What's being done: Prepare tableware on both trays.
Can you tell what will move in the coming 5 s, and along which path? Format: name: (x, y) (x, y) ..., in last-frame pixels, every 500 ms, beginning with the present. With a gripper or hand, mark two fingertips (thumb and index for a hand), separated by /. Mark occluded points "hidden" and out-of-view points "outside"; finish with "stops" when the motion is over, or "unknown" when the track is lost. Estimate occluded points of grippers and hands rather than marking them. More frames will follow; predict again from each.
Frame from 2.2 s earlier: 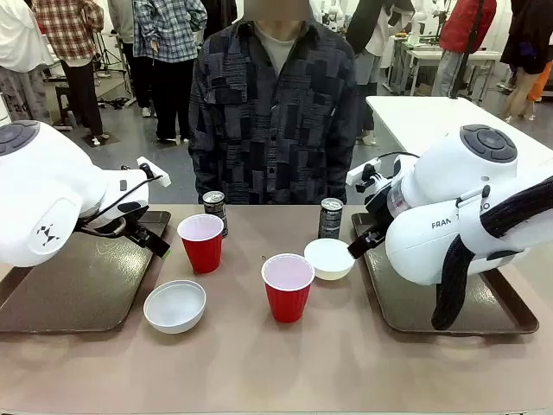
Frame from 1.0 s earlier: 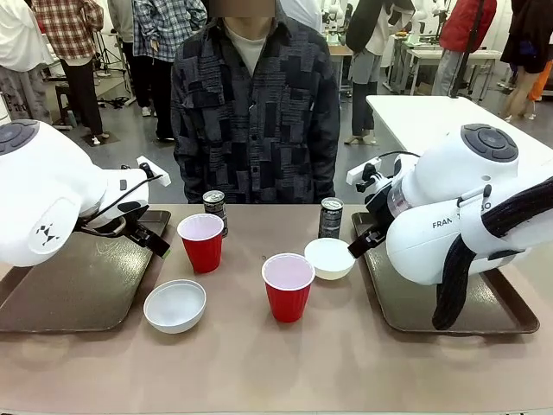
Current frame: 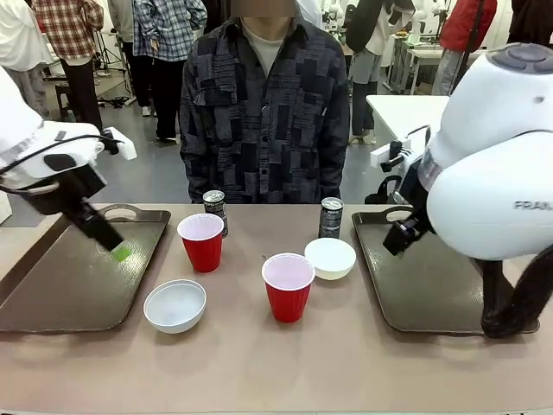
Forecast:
red plastic cup: (201, 243) (201, 243) (201, 243) (201, 243) (201, 243) (201, 243) (201, 243) (203, 243) (204, 244) (216, 189) (243, 102)
hand on the left: outside outside outside outside outside outside (208, 189)/(200, 196) (214, 211)/(195, 224) (219, 232)/(190, 252) (235, 192)/(211, 211) (247, 121)/(256, 137)
robot's left gripper: (122, 259)/(98, 238) (96, 277)/(72, 256) (91, 252)/(74, 250) (26, 235)/(17, 255) outside stops
robot's right gripper: (432, 234)/(395, 257) (453, 253)/(413, 276) (458, 264)/(429, 259) (529, 272)/(520, 238) outside/(547, 237) outside/(545, 238) outside/(547, 238) outside/(546, 238) outside/(546, 238) (511, 262)/(490, 235) (408, 275)/(364, 274)

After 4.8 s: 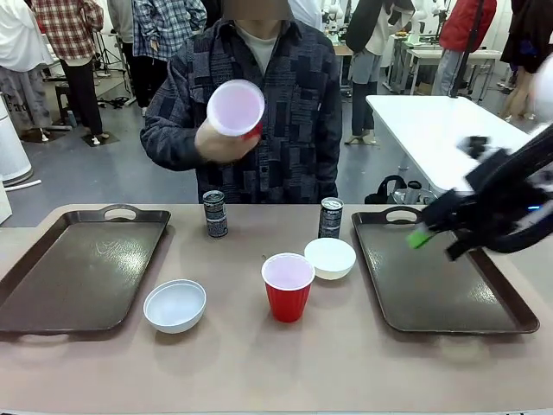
red plastic cup: (236, 110) (254, 89) (161, 176) (79, 220) (77, 226) stops
white bowl: (330, 259) (330, 259) (330, 259) (330, 259) (330, 259) (330, 259) (330, 259) (331, 260) (334, 262) (341, 259) (355, 247)
hand on the left: (258, 136)/(245, 150) (229, 98)/(273, 118) (175, 167)/(155, 190) (102, 213)/(73, 208) (87, 194)/(76, 191) outside outside outside outside outside outside
robot's right gripper: (448, 258)/(411, 245) (383, 305)/(337, 314) (384, 302)/(337, 311) (369, 279)/(325, 282) (341, 248)/(301, 249) (339, 248)/(299, 248) (338, 259)/(299, 258) (315, 273)/(305, 273) (309, 270)/(309, 270) (313, 262)/(313, 262) (326, 254)/(324, 254)

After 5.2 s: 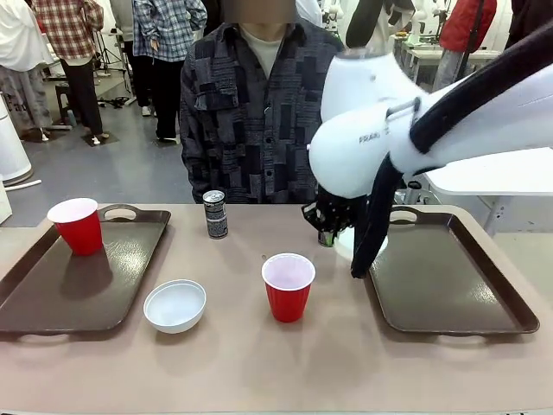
white bowl: (360, 242) (409, 224) (445, 228) (443, 232) (451, 250) (452, 257) (433, 279) (424, 286) (419, 288) (415, 287) (414, 287)
black soda can: (330, 221) (330, 221) (334, 218) (394, 203) hidden hidden (440, 228) stops
hand on the right: outside (313, 205)/(335, 217) (319, 213)/(336, 211) (389, 201)/(409, 201) (427, 216)/(451, 220) (400, 204)/(421, 203) outside outside outside outside outside
robot's right gripper: (332, 243)/(330, 243) (376, 221)/(374, 222) (413, 226)/(411, 226) (411, 228)/(409, 228) (419, 252)/(417, 253) (423, 258)/(421, 259) (403, 282)/(401, 283) (392, 291)/(390, 291) (391, 291)/(390, 292) (392, 289)/(380, 291) (407, 283)/(368, 292)

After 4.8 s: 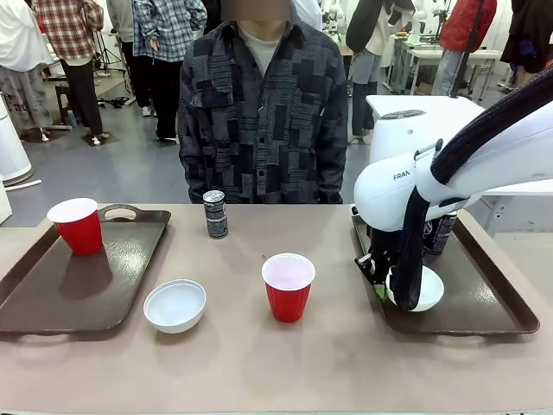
black soda can: (215, 214) (215, 214) (215, 214) (216, 214) (218, 215) (217, 216) (241, 158) (253, 70) (254, 79) (253, 111) (201, 188)
hand on the left: outside outside outside (206, 191)/(198, 196) (233, 214)/(217, 223) (233, 218)/(216, 230) (252, 152)/(241, 171) (239, 64)/(274, 73) (240, 71)/(273, 80) (243, 101)/(263, 113) (204, 168)/(195, 186)
robot's left gripper: outside outside outside outside outside outside outside outside (62, 214)/(26, 223) (112, 256)/(71, 249) (115, 260)/(75, 253)
robot's right gripper: (403, 287)/(370, 295) (409, 276)/(378, 283) (424, 259)/(382, 268) (430, 255)/(384, 267) (435, 250)/(388, 262) (435, 252)/(387, 264) (435, 252)/(387, 264) (453, 251)/(402, 250) (522, 268)/(487, 240) (517, 266)/(504, 234) (514, 269)/(500, 237)

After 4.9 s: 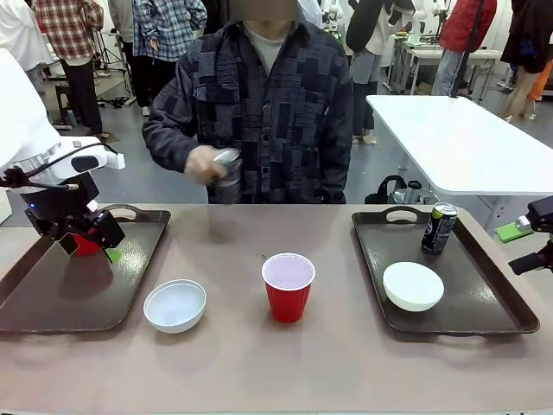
pale grey bowl: (175, 306) (175, 306) (175, 306) (175, 306) (175, 306) (175, 306) (175, 306) (175, 306) (175, 306) (176, 305) (176, 284)
black soda can: (227, 176) (97, 235) (84, 244) (72, 253) (60, 262) stops
hand on the left: (226, 154)/(225, 175) (113, 226)/(76, 229) outside outside outside outside outside outside outside outside outside
hand on the right: outside outside outside outside outside outside outside outside (305, 188)/(303, 200) (304, 212)/(310, 216) (276, 272)/(322, 296)
robot's left gripper: (115, 260)/(75, 252) (65, 276)/(32, 264) outside (51, 273)/(17, 263) (142, 290)/(104, 280) (162, 289)/(123, 281) (160, 289)/(121, 280) (158, 301)/(145, 297) (155, 307)/(152, 306) (157, 302)/(155, 302) (156, 283)/(154, 283)

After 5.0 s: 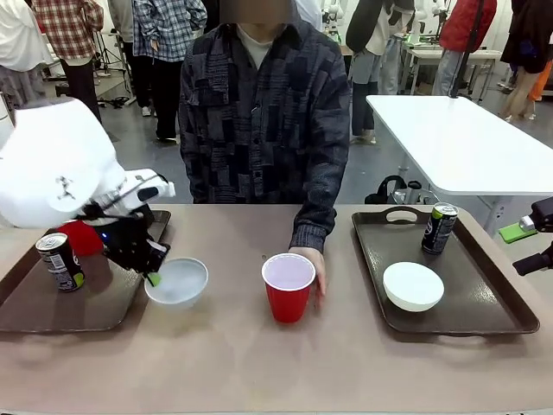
red plastic cup: (288, 287) (283, 265) (259, 112) (269, 98) (315, 169) (379, 221) (392, 231) stops
pale grey bowl: (176, 284) (126, 249) (86, 258) (87, 263) (95, 282) (98, 290) stops
hand on the right: (276, 272)/(322, 296) (270, 257)/(303, 277) (286, 117)/(242, 138) (291, 102)/(255, 118) (313, 167)/(326, 188) (359, 214)/(395, 229) (371, 198)/(390, 203) outside outside outside outside
robot's left gripper: (156, 283)/(154, 283) (105, 252)/(103, 252) (63, 262)/(61, 262) (64, 262)/(62, 262) (73, 282)/(71, 282) (81, 291)/(73, 290) (89, 288)/(60, 286) (90, 269)/(50, 266) (94, 257)/(52, 252) (124, 258)/(84, 249) (146, 255)/(107, 244)

